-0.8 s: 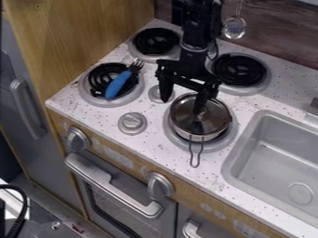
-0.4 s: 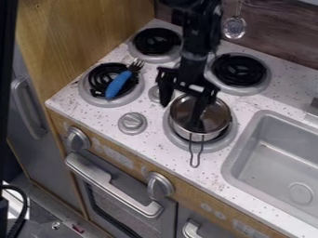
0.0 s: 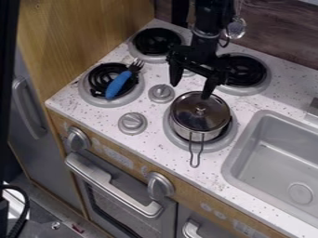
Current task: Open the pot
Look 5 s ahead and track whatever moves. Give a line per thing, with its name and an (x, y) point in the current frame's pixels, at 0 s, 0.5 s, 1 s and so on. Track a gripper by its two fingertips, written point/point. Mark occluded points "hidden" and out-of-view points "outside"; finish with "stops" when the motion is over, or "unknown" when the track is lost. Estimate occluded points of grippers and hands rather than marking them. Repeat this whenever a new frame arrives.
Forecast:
steel pot lid: (200, 112) (200, 112) (200, 112) (204, 111) (211, 107) (214, 103) (214, 102) (214, 102) (213, 103) (211, 106) (212, 106)
small steel pot with wire handle: (200, 120) (200, 120) (200, 120) (203, 118) (209, 115) (211, 112) stops
black robot gripper: (174, 86)/(204, 99) (185, 97)/(215, 108) (190, 110)/(219, 119) (194, 116)/(212, 122) (202, 115)/(210, 118) (202, 110)/(209, 113) (201, 90)/(211, 93) (207, 85)/(226, 93) (209, 96)/(237, 108) (201, 104)/(230, 115) (202, 104)/(224, 112)

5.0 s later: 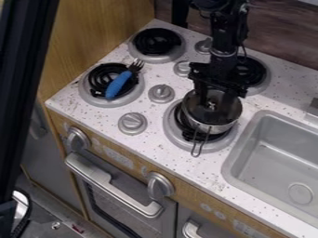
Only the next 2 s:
steel pot lid: (212, 106) (213, 106) (209, 83) (193, 79) (178, 75)
black robot gripper: (202, 104)/(224, 112) (207, 106)/(220, 110) (203, 83)/(214, 86) (186, 80)/(197, 81) (170, 77)/(180, 77)

